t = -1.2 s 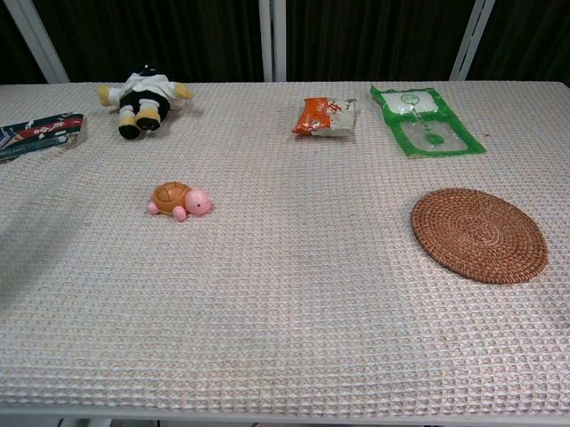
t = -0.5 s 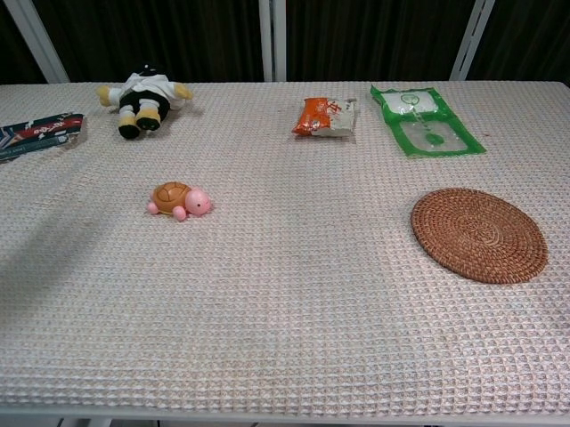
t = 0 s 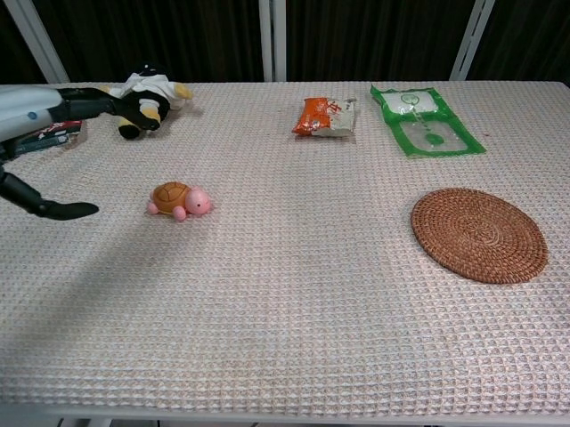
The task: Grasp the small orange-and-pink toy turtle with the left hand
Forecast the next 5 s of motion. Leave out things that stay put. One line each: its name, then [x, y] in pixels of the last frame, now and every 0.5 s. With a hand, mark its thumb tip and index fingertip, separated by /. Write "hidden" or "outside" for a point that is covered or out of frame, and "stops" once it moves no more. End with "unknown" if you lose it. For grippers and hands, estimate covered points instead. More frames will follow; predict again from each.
orange-and-pink toy turtle: [179, 200] [179, 200] [179, 201] [177, 203] [174, 203] [171, 206] [170, 208] [168, 208] [166, 210] [167, 213] [154, 209]
left robot hand: [98, 209]/[159, 126] [165, 210]/[209, 147] [170, 213]/[202, 167] [169, 216]/[183, 190] [170, 215]/[178, 190] [163, 218]/[177, 192] [159, 219]/[178, 193] [163, 216]/[175, 194] [161, 220]/[175, 188] [148, 230]/[184, 180] [152, 222]/[154, 193]

